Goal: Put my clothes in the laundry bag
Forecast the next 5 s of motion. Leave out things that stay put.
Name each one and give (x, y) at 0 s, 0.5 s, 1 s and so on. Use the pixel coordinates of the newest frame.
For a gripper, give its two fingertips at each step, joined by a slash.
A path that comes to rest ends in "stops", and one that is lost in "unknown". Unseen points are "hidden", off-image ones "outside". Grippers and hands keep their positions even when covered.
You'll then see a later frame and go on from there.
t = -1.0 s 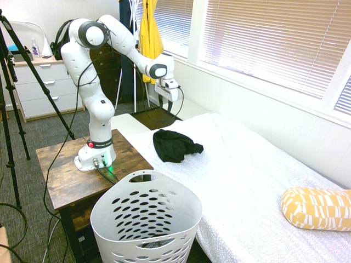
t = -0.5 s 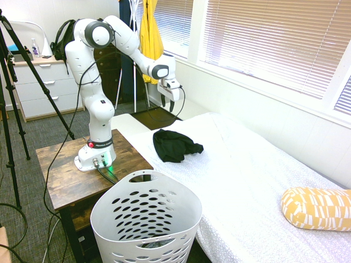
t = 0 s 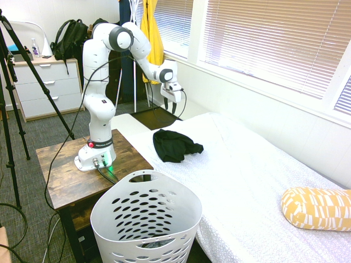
gripper: (174, 113)/(168, 109) (174, 122)/(168, 119) (175, 129)/(169, 126) (175, 131)/(169, 128) (174, 137)/(168, 134) (175, 143)/(169, 140) (176, 147)/(170, 143) (175, 147)/(171, 144) (174, 147)/(172, 145) (173, 145)/(173, 145) (174, 140)/(174, 140)

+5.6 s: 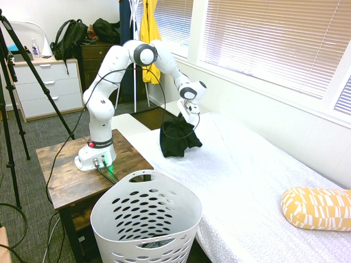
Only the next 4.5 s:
dark green garment: (178, 137) (180, 128) (179, 122) (168, 130) (150, 153) (142, 194) (140, 218) (150, 241) stops
gripper: (178, 123)/(178, 122) (182, 108)/(182, 108) (180, 100)/(179, 100) (166, 103)/(166, 102) (147, 117)/(146, 117) (144, 161)/(143, 160) (141, 177)/(139, 175) (150, 174)/(145, 168) (196, 148)/(185, 144) (198, 124)/(189, 121)

